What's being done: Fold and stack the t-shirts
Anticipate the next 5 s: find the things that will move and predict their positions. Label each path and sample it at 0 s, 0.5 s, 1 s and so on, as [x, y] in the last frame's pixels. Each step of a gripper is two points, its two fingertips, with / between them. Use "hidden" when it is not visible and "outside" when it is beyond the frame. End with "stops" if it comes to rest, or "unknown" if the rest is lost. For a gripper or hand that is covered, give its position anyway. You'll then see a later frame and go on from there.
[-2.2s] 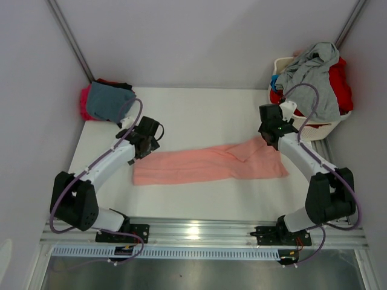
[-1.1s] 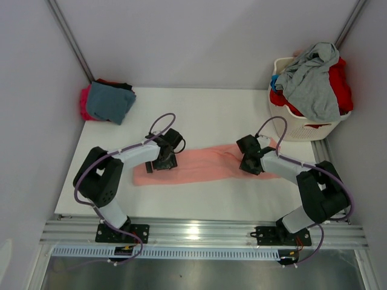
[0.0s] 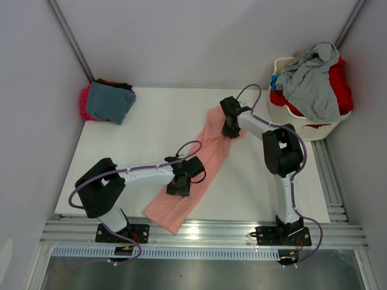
salmon pink t-shirt: [197, 170] [198, 172] [198, 172] [198, 172] [198, 172] [198, 172] [199, 172] [199, 172] [201, 172] [203, 167] [204, 160]
robot's left gripper: [174, 195]/[183, 196] [188, 204]/[197, 207] [178, 206]/[195, 212] [169, 187]/[191, 192] [155, 178]/[176, 176] [164, 195]/[181, 195] [172, 207]/[187, 204] [184, 212]/[198, 212] [190, 213]/[204, 213] [197, 206]/[213, 205] [193, 195]/[211, 195]
robot's right gripper: [227, 136]/[231, 137] [211, 130]/[216, 131] [215, 124]/[224, 126] [222, 112]/[235, 114] [238, 155]/[252, 158] [237, 181]/[248, 184] [227, 195]/[238, 197] [217, 200]/[227, 201] [212, 203]/[215, 203] [214, 195]/[214, 195] [222, 181]/[222, 181]

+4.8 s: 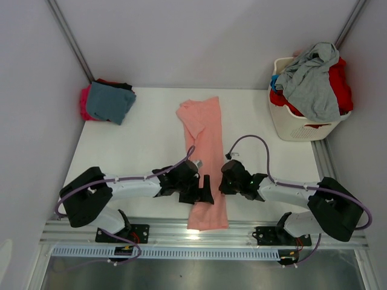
salmon pink t-shirt: [204, 161] [204, 159] [204, 156] [204, 155] [204, 155] [204, 155] [204, 155] [204, 155] [205, 155] [208, 156] [210, 155]
robot's left gripper: [196, 202]/[213, 202] [190, 190]/[208, 189] [185, 202]/[201, 203] [186, 210]/[202, 210] [186, 209]/[202, 210] [185, 210]/[201, 210] [184, 211]/[200, 211] stops
robot's right gripper: [220, 188]/[220, 188] [221, 179]/[221, 179] [219, 173]/[231, 173] [222, 196]/[228, 195] [227, 207]/[233, 206] [222, 205]/[227, 203] [222, 209]/[227, 207] [223, 207]/[223, 207] [226, 205]/[226, 205] [236, 205]/[236, 205] [244, 202]/[244, 202]

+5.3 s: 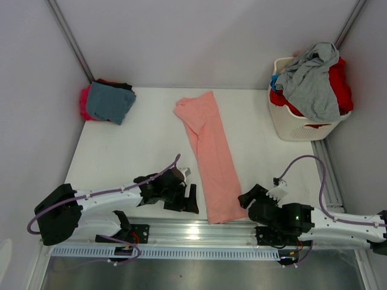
salmon pink t-shirt: [211, 155] [211, 155] [212, 155] [214, 155] [216, 154] [218, 153] [215, 154] [204, 158] [203, 159] stops
robot's left gripper: [181, 210]/[198, 212] [185, 204]/[201, 206] [208, 212]/[221, 212] [222, 222]/[234, 221] [225, 222]/[233, 222] [236, 219]/[239, 219] [228, 219]/[228, 219] [197, 223]/[197, 223] stops
robot's right gripper: [240, 197]/[252, 203] [221, 193]/[240, 193] [230, 200]/[248, 199] [236, 204]/[252, 204] [236, 204]/[252, 204] [238, 203]/[254, 203] [237, 202]/[253, 201] [234, 205]/[249, 204] [225, 209]/[237, 208] [222, 215]/[232, 214] [220, 218]/[226, 217]

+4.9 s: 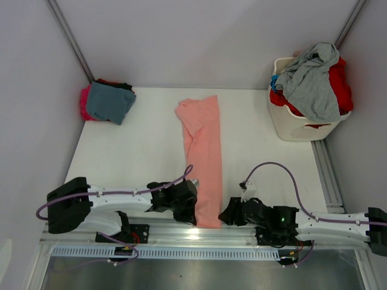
salmon pink t-shirt: [202, 160] [202, 160] [202, 160] [201, 159] [200, 154] [200, 146] [200, 140] [200, 138] [201, 137] stops
robot's left gripper: [195, 224]/[195, 224] [196, 224]/[196, 224] [196, 225]/[196, 225] [192, 222]/[192, 222] [186, 217]/[186, 217] [184, 185]/[184, 185] [186, 166]/[186, 166] [194, 146]/[194, 146] [193, 148]/[193, 148] [192, 147]/[192, 147] [185, 143]/[195, 142]
robot's right gripper: [219, 217]/[227, 216] [219, 218]/[223, 217] [219, 217]/[219, 217] [222, 209]/[222, 209] [217, 205]/[217, 205] [216, 178]/[216, 178] [216, 157]/[216, 157] [223, 138]/[223, 138] [217, 136]/[217, 136] [214, 130]/[214, 130] [212, 125]/[221, 126]

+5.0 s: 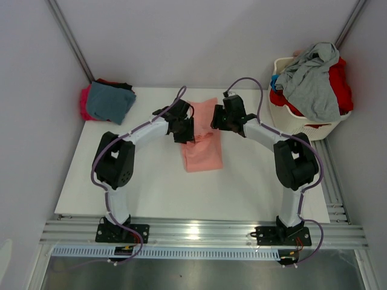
salmon pink t-shirt: [200, 135] [200, 135] [200, 135] [200, 135] [200, 135] [200, 139] [198, 148] [197, 157] [197, 162] [196, 156] [196, 155]
robot's left gripper: [187, 143]/[194, 142] [182, 133]/[197, 131] [174, 156]/[189, 152] [185, 169]/[199, 165] [191, 172]/[204, 168] [199, 172]/[200, 172] [198, 190]/[198, 190] [194, 204]/[194, 204] [193, 190]/[193, 190] [192, 157]/[192, 157] [192, 152]/[192, 152]
robot's right gripper: [212, 125]/[220, 126] [212, 128]/[223, 129] [217, 144]/[228, 144] [219, 159]/[229, 159] [218, 166]/[223, 167] [218, 169]/[218, 169] [216, 181]/[216, 181] [220, 196]/[220, 196] [218, 181]/[218, 181] [219, 148]/[219, 148] [216, 141]/[216, 141]

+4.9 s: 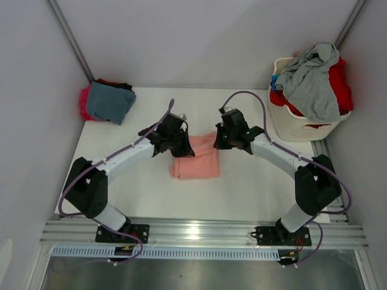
salmon pink t-shirt: [196, 156] [195, 150] [194, 144] [194, 143] [194, 143] [193, 143] [188, 144] [177, 156] [171, 164] [168, 170] [168, 171]
robot's left gripper: [193, 155]/[193, 155] [192, 139]/[192, 139] [178, 139]/[187, 135] [170, 142]/[187, 136] [186, 139]/[202, 134] [196, 139]/[210, 134] [190, 140]/[204, 135] [175, 150]/[190, 144] [163, 168]/[179, 160] [146, 157]/[165, 149] [134, 178]/[153, 169]
robot's right gripper: [216, 145]/[216, 145] [215, 128]/[215, 128] [215, 123]/[221, 123] [217, 124]/[224, 124] [212, 141]/[219, 142] [192, 153]/[192, 153] [189, 156]/[189, 156] [200, 160]/[200, 160] [210, 152]/[210, 152] [208, 152]/[215, 153] [211, 163]/[220, 163]

